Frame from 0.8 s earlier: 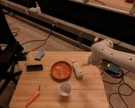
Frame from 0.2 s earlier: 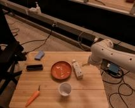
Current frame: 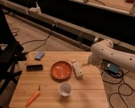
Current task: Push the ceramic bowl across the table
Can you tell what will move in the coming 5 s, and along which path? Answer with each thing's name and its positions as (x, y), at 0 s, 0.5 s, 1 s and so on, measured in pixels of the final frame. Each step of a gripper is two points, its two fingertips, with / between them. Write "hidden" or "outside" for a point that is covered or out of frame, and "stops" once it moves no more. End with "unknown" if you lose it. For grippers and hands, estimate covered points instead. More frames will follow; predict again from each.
red ceramic bowl: (61, 71) (61, 71) (61, 71) (61, 71) (61, 71) (61, 71) (61, 71) (61, 71) (59, 70) (54, 69) (51, 68)
robot's right gripper: (85, 66)/(100, 69) (85, 66)/(100, 69) (87, 67)/(97, 69) (89, 66)/(91, 66) (81, 67)/(81, 67) (75, 70)/(76, 71) (75, 71)/(76, 72) (75, 76)/(76, 76) (75, 76)/(75, 76) (68, 73)/(69, 73) (60, 72)/(60, 72)

